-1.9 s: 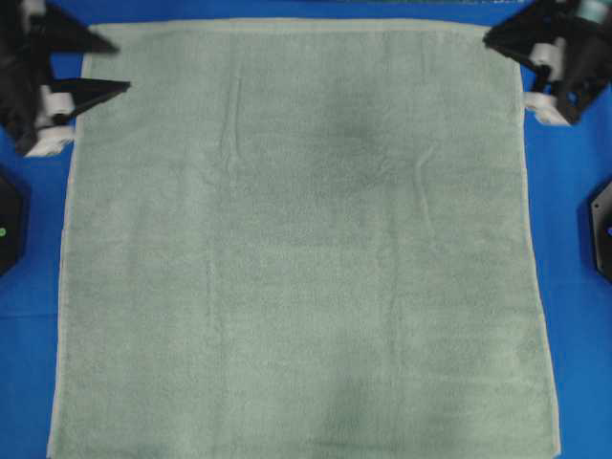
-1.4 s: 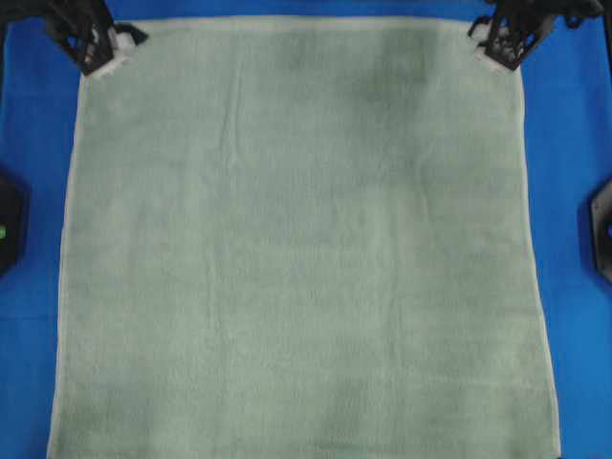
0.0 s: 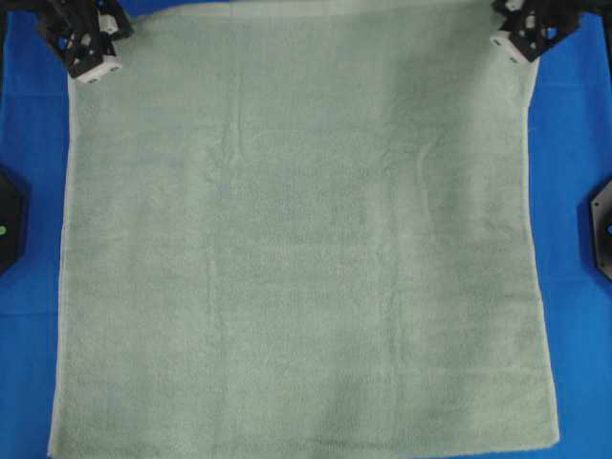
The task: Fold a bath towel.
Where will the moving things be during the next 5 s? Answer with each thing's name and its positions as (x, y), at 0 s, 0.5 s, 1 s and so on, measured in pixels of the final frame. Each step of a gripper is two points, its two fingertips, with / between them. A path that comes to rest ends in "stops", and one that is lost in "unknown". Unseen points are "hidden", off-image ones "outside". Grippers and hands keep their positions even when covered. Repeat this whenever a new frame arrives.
pale green bath towel: (302, 232) (302, 280) (301, 320) (300, 334) (298, 348) (298, 348) (298, 348) (299, 346) (299, 345) (311, 257) (305, 192)
robot's left gripper: (132, 14)/(136, 23) (124, 137)/(126, 146) (118, 365)/(116, 375) outside (123, 451)/outside (131, 382)/(108, 453) (136, 230)/(136, 288) (129, 229)/(131, 275) (117, 245)/(118, 257) (107, 218)/(107, 232) (104, 270)/(103, 286)
robot's right gripper: (496, 6)/outside (490, 129)/(501, 109) (497, 368)/(497, 343) outside outside/(487, 445) (491, 395)/(506, 328) (491, 258)/(514, 203) (484, 257)/(506, 210) (492, 232)/(501, 213) (520, 116)/(533, 92) (517, 10)/outside

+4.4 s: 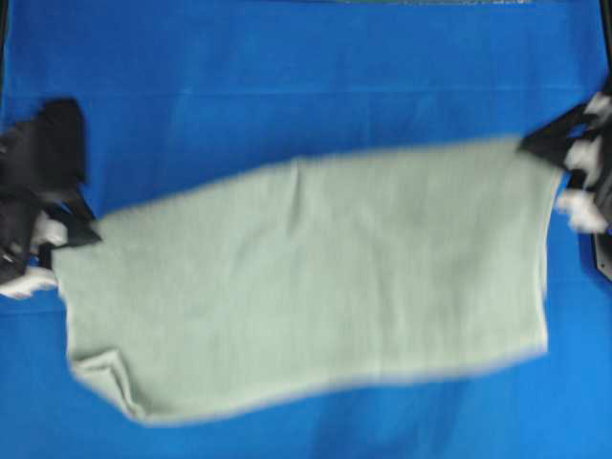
pale green bath towel: (316, 275) (292, 180) (358, 244) (370, 263) (311, 249) (298, 247) (298, 247) (298, 247) (298, 247) (300, 244) (310, 237)
robot's left gripper: (115, 225)/(115, 239) (96, 251)/(96, 267) (174, 397)/(169, 416) (204, 401)/(202, 419) (132, 292)/(136, 301) (117, 271)/(130, 296) (107, 243)/(126, 290) (105, 211)/(122, 259) stops
robot's right gripper: (511, 152)/(523, 129) (512, 14)/outside (605, 21)/outside (511, 12)/outside (364, 22)/(376, 3) (343, 12)/outside (394, 23)/outside (437, 75)/(477, 27) (437, 94)/(472, 55) (446, 91)/(462, 75) (485, 57)/(505, 41)

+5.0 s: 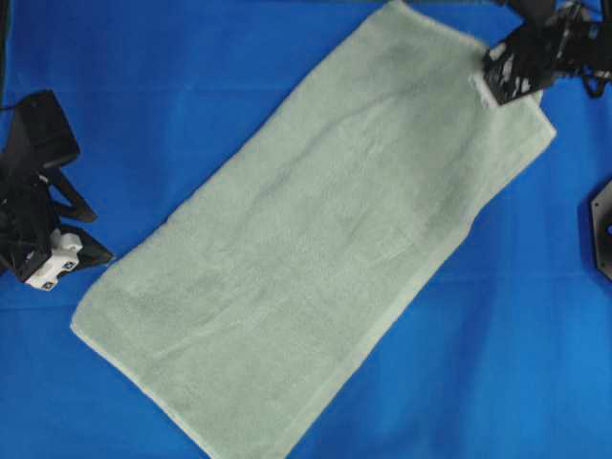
pale green bath towel: (310, 237) (289, 253) (279, 262) (273, 270) (267, 278) (266, 279) (266, 279) (266, 279) (267, 279) (280, 263) (308, 229)
robot's left gripper: (106, 211)/(122, 258) (106, 211)/(122, 258) (112, 212)/(128, 259) (112, 217)/(126, 266) (119, 217)/(128, 270) (144, 275)/(111, 341) (161, 365)/(114, 415) (230, 394)/(185, 434) (217, 405)/(192, 427) (209, 389)/(197, 400) (354, 173)/(341, 182)
robot's right gripper: (485, 56)/(505, 40) (408, 136)/(423, 117) (301, 283)/(308, 258) (285, 279)/(294, 255) (280, 296)/(300, 240) (352, 230)/(374, 165) (411, 172)/(440, 114) (419, 161)/(451, 106) (428, 169)/(460, 114) (455, 160)/(488, 105) (504, 154)/(539, 99)

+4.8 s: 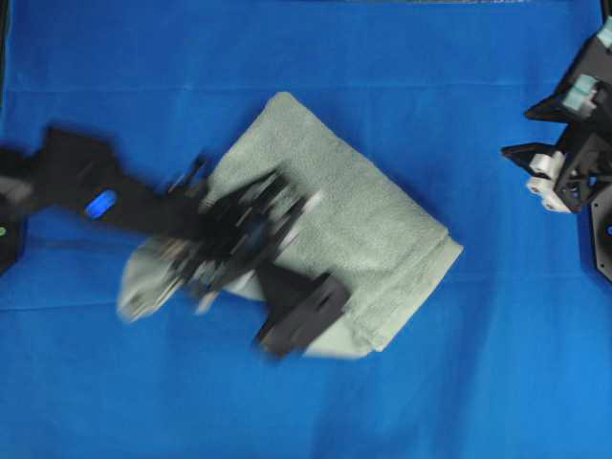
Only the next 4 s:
pale green bath towel: (301, 237) (320, 215) (323, 209) stops
robot's left gripper: (292, 239)/(280, 250) (391, 170)/(379, 179) (397, 155)/(387, 191) (399, 102)/(388, 171) (336, 116)/(335, 195) (150, 119)/(147, 197) (80, 153)/(73, 221) (78, 158)/(71, 225) unknown
robot's right gripper: (498, 153)/(534, 98) (505, 154)/(541, 99) (499, 156)/(533, 100) (495, 157)/(527, 100) (497, 146)/(524, 82) (495, 149)/(518, 80) (502, 157)/(524, 90) (522, 156)/(543, 89) unknown

